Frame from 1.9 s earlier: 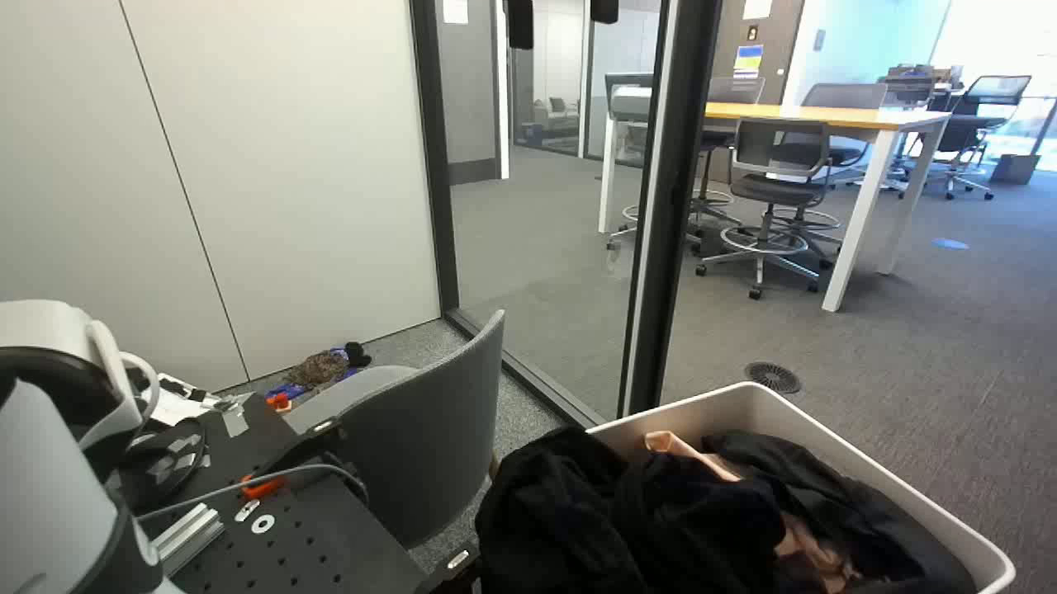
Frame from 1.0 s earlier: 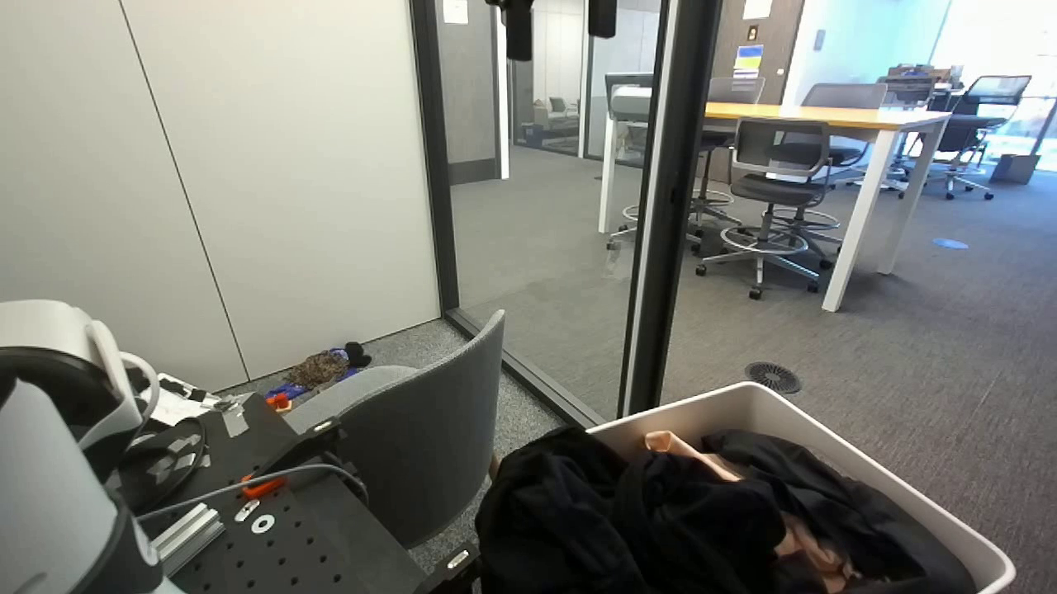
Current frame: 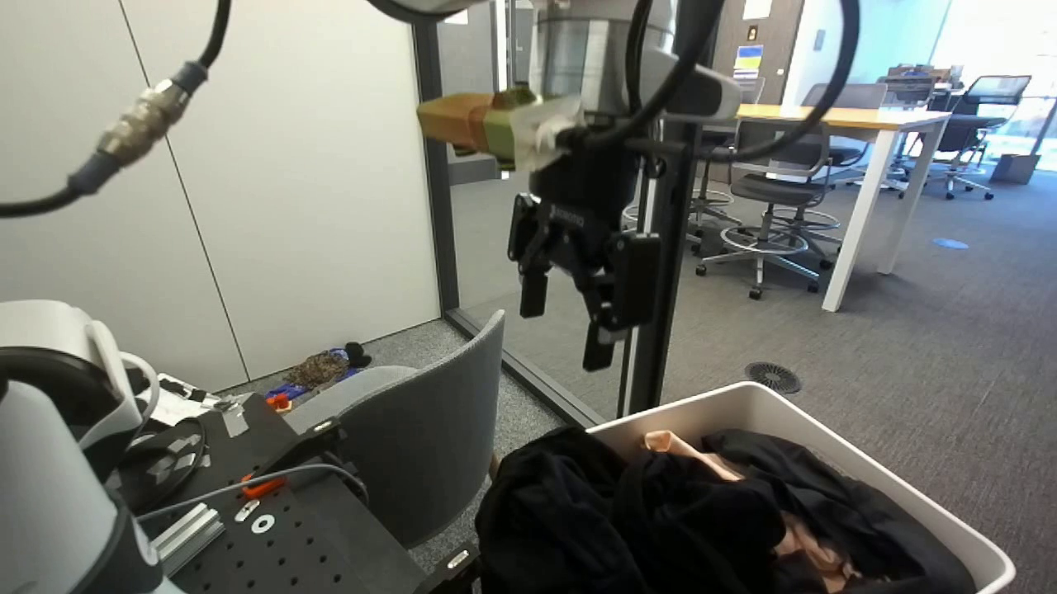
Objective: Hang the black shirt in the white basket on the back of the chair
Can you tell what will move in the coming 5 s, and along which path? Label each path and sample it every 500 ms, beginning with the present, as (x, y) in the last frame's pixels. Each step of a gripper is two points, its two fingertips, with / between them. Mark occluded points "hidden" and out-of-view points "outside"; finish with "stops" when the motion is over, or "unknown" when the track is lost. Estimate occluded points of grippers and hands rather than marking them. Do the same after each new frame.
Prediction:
black shirt: (624, 525) (624, 525) (624, 525) (624, 525) (624, 525) (624, 526) (625, 519) (626, 500) (627, 482) (624, 445) (603, 398)
gripper: (595, 363)/(534, 317) (584, 462)/(532, 395) (553, 521)/(512, 444) (555, 544)/(516, 464) (563, 552)/(524, 471) (558, 544)/(532, 489) (548, 521)/(543, 512) (546, 506)/(543, 497) (570, 413)/(565, 406) (551, 250)/(544, 246) (498, 150)/(490, 149)

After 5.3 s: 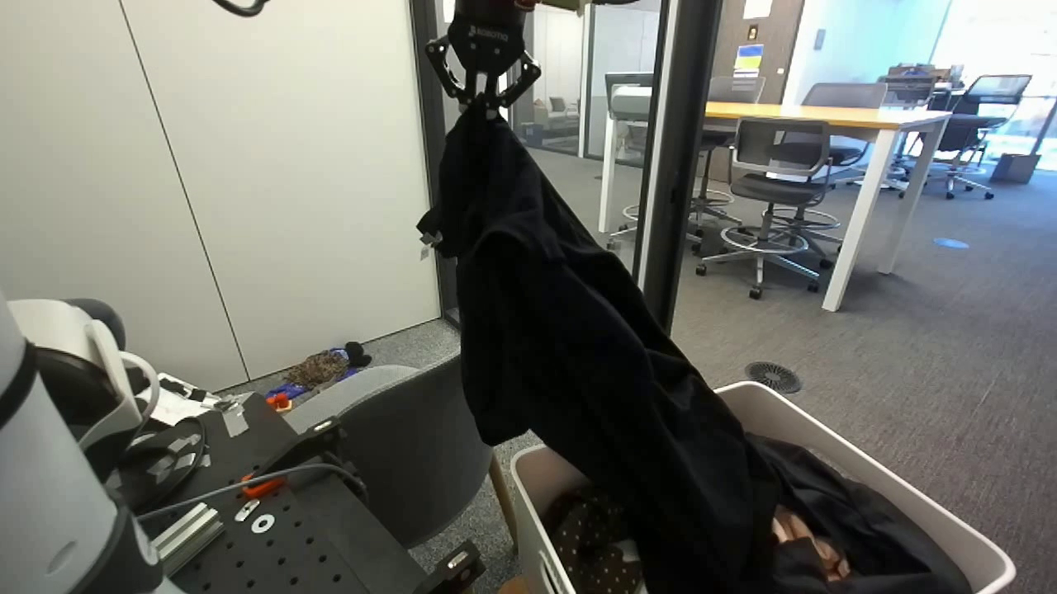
black shirt: (591, 373) (572, 349) (532, 333) (466, 284) (451, 300) (450, 333) (452, 361) (457, 372) (472, 390) (479, 401) (479, 401)
gripper: (478, 138)/(470, 137) (441, 115)/(435, 113) (412, 103)/(406, 101) (406, 87)/(400, 85) (419, 132)/(414, 131) (392, 192)/(387, 190) (343, 258)/(339, 255) (353, 279)/(349, 276) (394, 274)/(369, 261) (450, 256)/(402, 235) (479, 211)/(419, 191)

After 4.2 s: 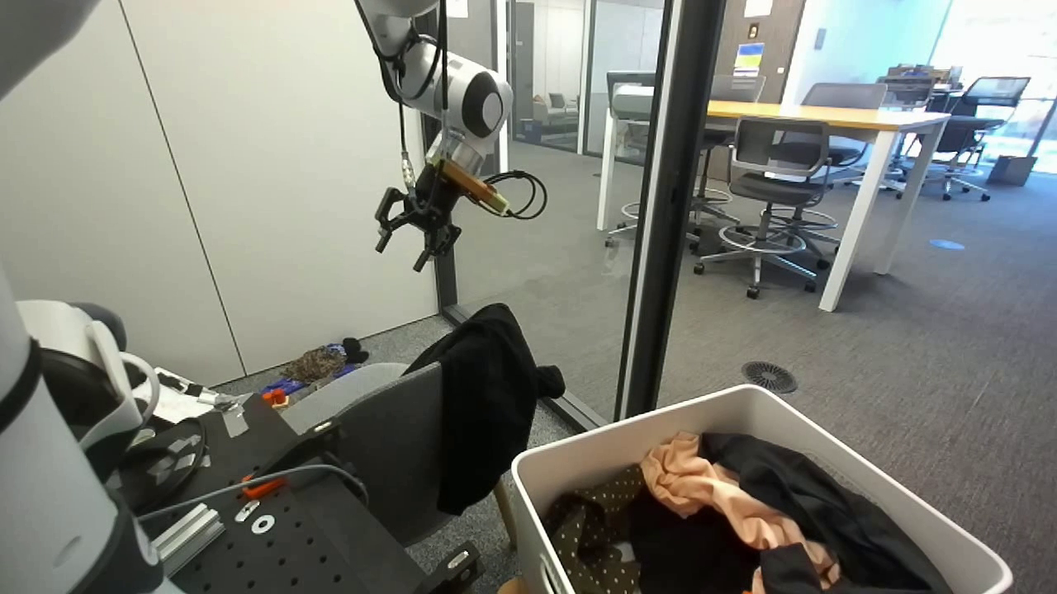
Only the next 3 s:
gripper: (415, 271)/(380, 253) (467, 240)/(414, 218) (475, 193)/(411, 172) (445, 144)/(376, 122) (392, 111)/(333, 89) (373, 105)/(344, 82) (370, 111)/(349, 87)

